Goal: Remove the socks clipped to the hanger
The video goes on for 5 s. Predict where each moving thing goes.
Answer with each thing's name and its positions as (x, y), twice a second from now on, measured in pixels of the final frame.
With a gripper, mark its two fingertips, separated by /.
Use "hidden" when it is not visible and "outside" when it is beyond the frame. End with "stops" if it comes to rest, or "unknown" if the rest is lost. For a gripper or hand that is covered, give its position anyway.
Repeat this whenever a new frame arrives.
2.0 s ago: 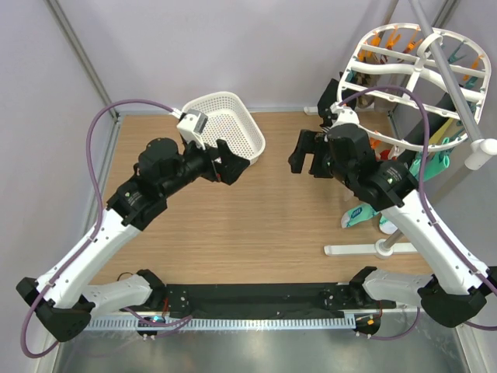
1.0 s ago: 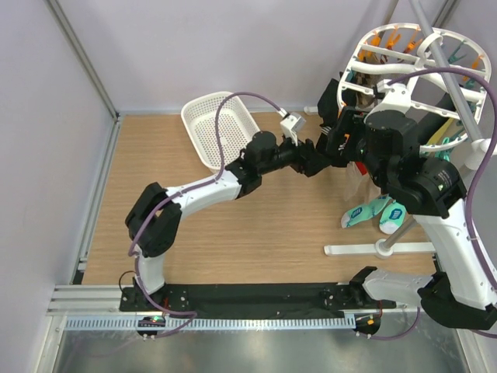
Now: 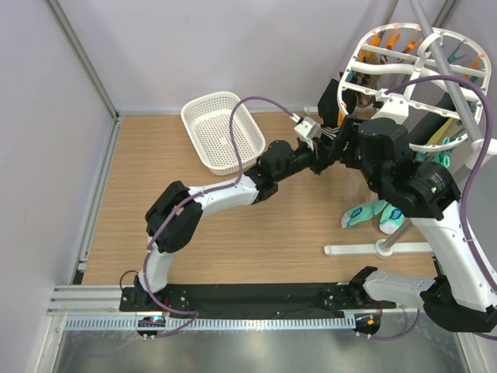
black sock with white stripes: (328, 140) (327, 144) (326, 147) (325, 150) (325, 152) (325, 152) (325, 152) (324, 153) (300, 147) (250, 139) (240, 140)
plain black sock: (329, 101) (329, 100) (329, 100) (330, 99) (331, 97) (330, 97) (329, 97) (330, 97) (328, 101) (326, 110) (328, 119)
plain black sock: (339, 93) (339, 93) (339, 93) (340, 93) (341, 92) (340, 92) (339, 92) (340, 92) (337, 94) (332, 100) (329, 108)
robot's left gripper: (339, 152)/(340, 153) (333, 156)/(333, 156) (330, 157)/(330, 157) (332, 160)/(332, 160) (331, 159)/(331, 159) (331, 158)/(331, 158) (331, 159)/(331, 159) (330, 158)/(330, 158) (310, 166)/(310, 166) (233, 116)/(234, 116) (238, 138)/(255, 138)
robot's right gripper: (335, 141)/(360, 146) (335, 138)/(355, 144) (336, 129)/(355, 136) (340, 125)/(359, 132) (341, 124)/(357, 131) (343, 126)/(355, 131) (339, 124)/(356, 132) (344, 124)/(352, 128) (344, 126)/(352, 130) (345, 133)/(353, 137) (346, 138)/(355, 141)

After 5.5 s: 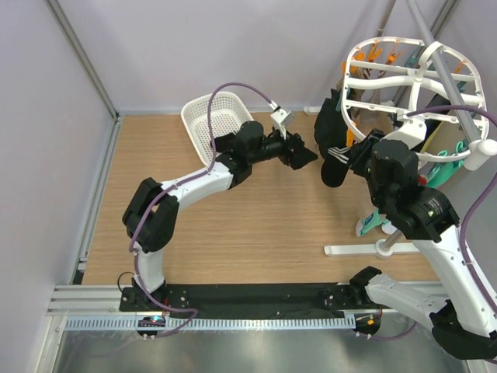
black sock with white stripes: (335, 166) (334, 162) (331, 158) (355, 183) (349, 169) (349, 173) (358, 178) (350, 175) (341, 171) (341, 176) (343, 182)
plain black sock: (329, 127) (329, 124) (329, 119) (338, 142) (335, 135) (338, 141) stops
plain black sock: (327, 117) (326, 114) (327, 111) (330, 134) (329, 130) (331, 133) (333, 133) (332, 131) stops
robot's left gripper: (304, 144)/(317, 155) (305, 154)/(318, 165) (303, 142)/(317, 155) (324, 145)/(334, 159) (328, 153)/(337, 168) (335, 158)/(344, 174) (345, 162)/(351, 171) (348, 168)/(348, 168) (342, 164)/(342, 164) (340, 168)/(340, 168) (337, 171)/(337, 171)
robot's right gripper: (355, 147)/(363, 150) (352, 148)/(360, 151) (349, 145)/(357, 148) (370, 154)/(378, 158) (371, 156)/(380, 159) (372, 157)/(381, 160) (378, 162)/(399, 169) (370, 146)/(387, 151) (350, 144)/(365, 149) (362, 147)/(378, 153) (359, 148)/(377, 154)

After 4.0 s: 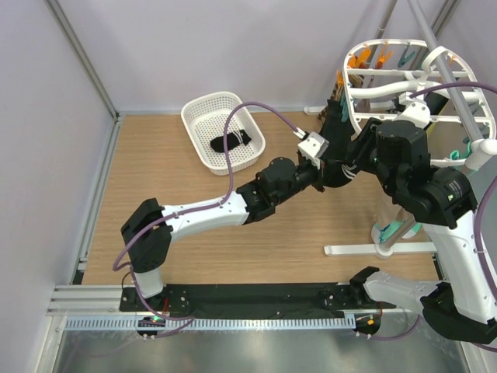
black sock with white stripes: (340, 171) (342, 177) (343, 182) (342, 184) (336, 177) (334, 174) (332, 175) (331, 177) stops
robot's left gripper: (341, 164)/(341, 164) (340, 168)/(340, 169) (336, 171)/(336, 171) (337, 176)/(337, 176) (331, 169)/(331, 169) (326, 167)/(326, 167) stops
robot's right gripper: (351, 145)/(367, 150) (362, 147)/(378, 153) (359, 147)/(377, 154) (350, 169)/(372, 175) (362, 142)/(375, 149) (340, 116)/(350, 124) (342, 130)/(354, 139) (344, 132)/(358, 142) (343, 136)/(358, 146) (348, 140)/(361, 148) (358, 145)/(365, 149)

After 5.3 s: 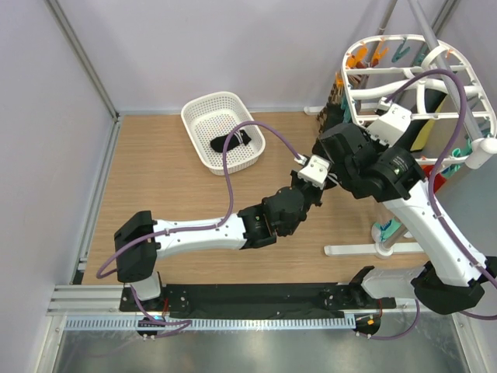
white round clip hanger: (419, 99) (418, 100) (420, 105) (421, 106) (421, 107) (421, 110) stops
black sock with white stripes: (328, 180) (280, 160) (225, 140) (227, 145) stops
plain black sock: (333, 137) (337, 142) (345, 157) (347, 159) (352, 163) (352, 165) (350, 169) (348, 176) (349, 178) (347, 174) (345, 175)
plain black sock: (326, 132) (326, 136) (329, 151) (331, 153) (336, 157) (339, 158) (341, 158) (343, 159) (345, 162) (346, 162) hidden
robot's left gripper: (323, 170)/(324, 170) (260, 143)/(260, 143) (228, 120)/(228, 120) (243, 140)/(262, 143) (316, 160)/(331, 174) (342, 164)/(355, 179) (350, 173)/(350, 173) (351, 181)/(351, 181) (354, 181)/(354, 181) (349, 178)/(349, 178) (345, 175)/(346, 175)
robot's right gripper: (363, 148)/(367, 149) (363, 153)/(368, 155) (377, 168)/(383, 171) (377, 172)/(388, 176) (381, 174)/(394, 180) (385, 175)/(406, 185) (367, 163)/(385, 170) (381, 162)/(399, 171) (358, 154)/(377, 161) (363, 146)/(381, 155) (363, 141)/(379, 150)

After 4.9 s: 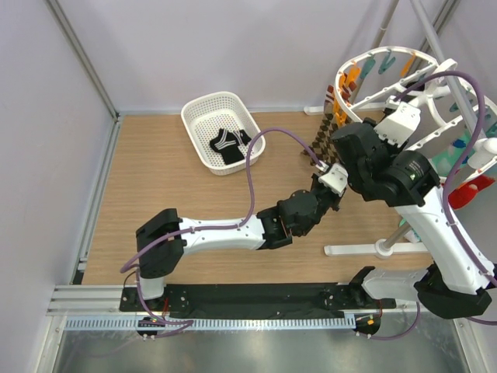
plain black sock: (346, 173) (343, 180) (343, 180) (343, 180) (343, 181) (332, 191) (269, 160) (226, 133) (228, 140) stops
plain black sock: hidden hidden hidden hidden hidden (344, 168) (345, 173) (348, 177) (349, 176) (349, 176) (355, 178)
robot's left gripper: (347, 174)/(347, 174) (344, 179)/(345, 179) (343, 176)/(343, 176) (342, 175)/(342, 175) (342, 175)/(342, 175) (340, 176)/(341, 176) (252, 132)/(252, 132) (216, 122)/(231, 122) (290, 156)/(308, 169) (329, 176)/(344, 193) (356, 185)/(357, 186)
robot's right gripper: (361, 144)/(379, 153) (367, 136)/(382, 146) (370, 143)/(385, 153) (368, 142)/(384, 152) (371, 145)/(384, 153) (378, 147)/(380, 148) (377, 152)/(380, 154) (380, 156)/(383, 158) (377, 156)/(380, 158) (380, 157)/(383, 159) (383, 160)/(393, 167)

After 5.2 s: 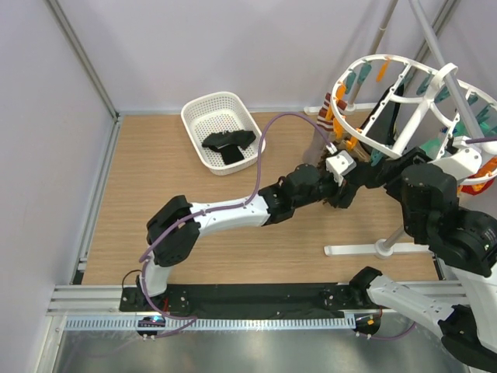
robot's left gripper: (357, 186)/(357, 186) (354, 191)/(354, 191) (347, 186)/(347, 186) (353, 189)/(353, 189) (352, 194)/(352, 194) (348, 191)/(349, 192) (345, 188)/(345, 188) (342, 183)/(342, 183) (342, 187)/(342, 187) (345, 186)/(346, 186) (347, 187)/(347, 187)
robot's right gripper: (385, 162)/(401, 173) (382, 161)/(398, 170) (358, 151)/(374, 157) (369, 150)/(387, 158) (369, 151)/(385, 159) (372, 144)/(388, 153) (374, 132)/(389, 142) (364, 151)/(380, 159) (365, 146)/(381, 154) (360, 141)/(376, 149) (367, 143)/(382, 150)

